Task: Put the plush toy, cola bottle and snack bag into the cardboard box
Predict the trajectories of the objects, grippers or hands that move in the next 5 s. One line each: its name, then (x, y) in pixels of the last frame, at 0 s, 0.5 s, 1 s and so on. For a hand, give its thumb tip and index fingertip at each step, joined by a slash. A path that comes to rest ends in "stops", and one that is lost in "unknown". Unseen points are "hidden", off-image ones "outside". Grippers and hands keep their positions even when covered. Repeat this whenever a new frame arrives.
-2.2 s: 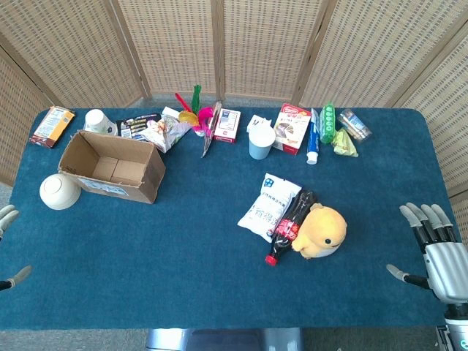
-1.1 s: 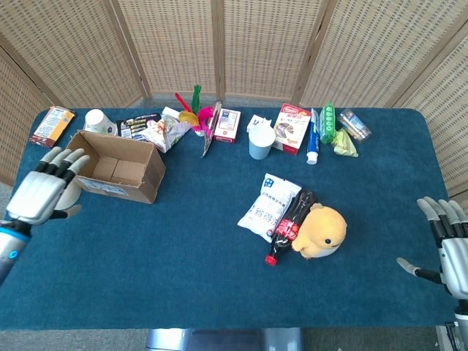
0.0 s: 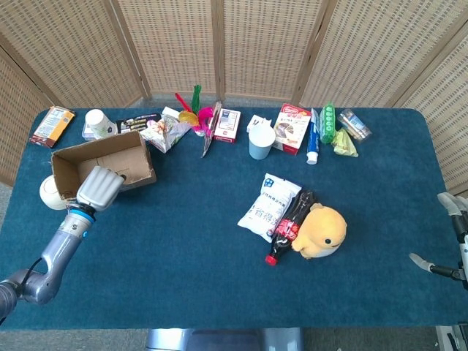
cardboard box: (103, 165) (135, 158) (181, 159) (195, 163) (202, 166) stops
yellow plush toy: (320, 232) (320, 232) (320, 232) (320, 232) (320, 232) (320, 232) (320, 232) (320, 232) (320, 232) (321, 233) (311, 220)
left robot hand: (117, 190)/(123, 175) (146, 191)/(151, 173) (192, 190)/(197, 174) (208, 192)/(214, 178) (205, 193)/(220, 165) (194, 187)/(214, 144) (145, 178)/(157, 132) (84, 185)/(86, 139) (49, 207)/(41, 161) (40, 213)/(29, 168) (40, 214)/(29, 169)
right robot hand: (410, 254)/(439, 195) (409, 254)/(437, 195) (412, 253)/(442, 193) (415, 252)/(445, 192) (415, 252)/(445, 192) (412, 253)/(439, 194) (394, 258)/(410, 198) (362, 260)/(360, 202) (332, 256)/(317, 203) (323, 248)/(310, 206) (315, 229)/(310, 197)

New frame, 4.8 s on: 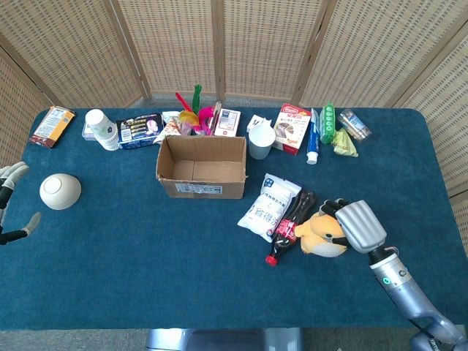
yellow plush toy: (324, 233) (291, 200) (230, 150) (193, 153) (193, 156) (196, 158) (198, 161) stops
left robot hand: (39, 214)/(29, 168) (41, 216)/(31, 170) (39, 216)/(28, 170) (38, 213)/(26, 167) (38, 212)/(26, 167) (43, 213)/(34, 168) (48, 215)/(39, 169) (49, 217)/(42, 171) stops
right robot hand: (325, 241)/(320, 211) (298, 213)/(295, 176) (237, 162)/(227, 123) (195, 160)/(185, 126) (192, 163)/(177, 119) (205, 163)/(186, 100) (248, 166)/(236, 104) (304, 199)/(292, 151) (326, 229)/(305, 197) (316, 234)/(291, 210) (305, 235)/(283, 215)

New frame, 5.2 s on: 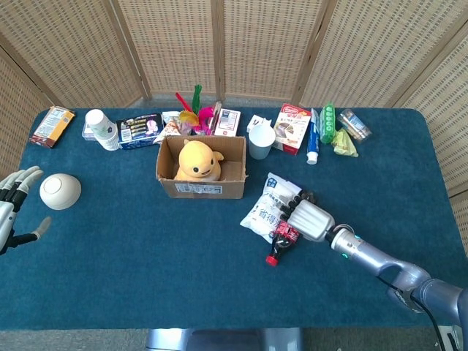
cola bottle: (291, 227) (301, 229) (303, 220) (294, 190) (262, 152) (224, 144) (210, 153) (207, 156) (213, 161) (218, 165) (221, 166)
white snack bag: (271, 207) (281, 208) (285, 208) stops
right robot hand: (300, 235)/(279, 217) (310, 236)/(291, 216) (310, 230)/(298, 204) (295, 206)/(289, 173) (258, 171)/(261, 133) (220, 160)/(228, 123) (207, 168)/(213, 135) (203, 173)/(210, 140) (209, 174)/(219, 127) (219, 176)/(228, 117) (259, 186)/(265, 124)

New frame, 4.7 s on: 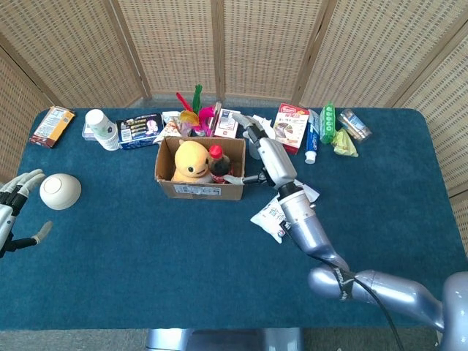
white snack bag: (285, 208) (285, 208) (285, 208) (285, 208) (285, 208) (285, 208) (288, 211) (301, 198) (309, 161) (259, 132) (213, 141)
right robot hand: (224, 177)/(233, 115) (283, 192)/(287, 131) (322, 219)/(314, 182) (307, 238)/(286, 204) (293, 233)/(265, 197) (280, 233)/(255, 204) (276, 236)/(257, 214) (285, 222)/(271, 196) (291, 185)/(282, 151) (239, 161)/(226, 121) (191, 171)/(175, 133)

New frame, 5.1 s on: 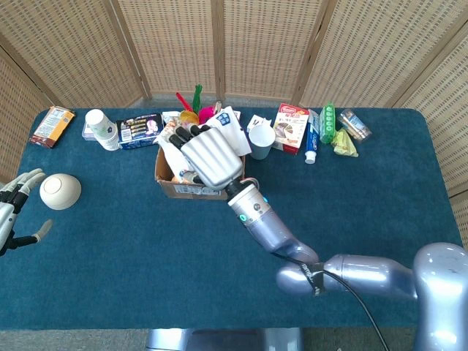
yellow plush toy: (194, 162) (194, 162) (194, 162) (194, 162) (194, 162) (194, 163) (189, 161) (180, 161) stops
white snack bag: (205, 144) (182, 154) (181, 137) (180, 135) (188, 138) (207, 143) (203, 145) (193, 165) stops
left robot hand: (52, 220)/(45, 175) (52, 219)/(46, 174) (54, 219)/(49, 174) (55, 219)/(50, 174) (55, 219)/(50, 174) (54, 219)/(50, 174) (54, 219)/(49, 174) (56, 221)/(50, 175) (56, 222)/(52, 177) (53, 226)/(48, 180) (42, 237)/(34, 192)
right robot hand: (183, 174)/(166, 137) (159, 184)/(144, 146) (156, 162)/(147, 119) (157, 151)/(157, 108) (175, 147)/(180, 107) (200, 148)/(205, 113) (196, 159)/(202, 105) (205, 163)/(208, 96) (275, 139)/(293, 63) (338, 181)/(350, 118) (388, 228)/(407, 173)

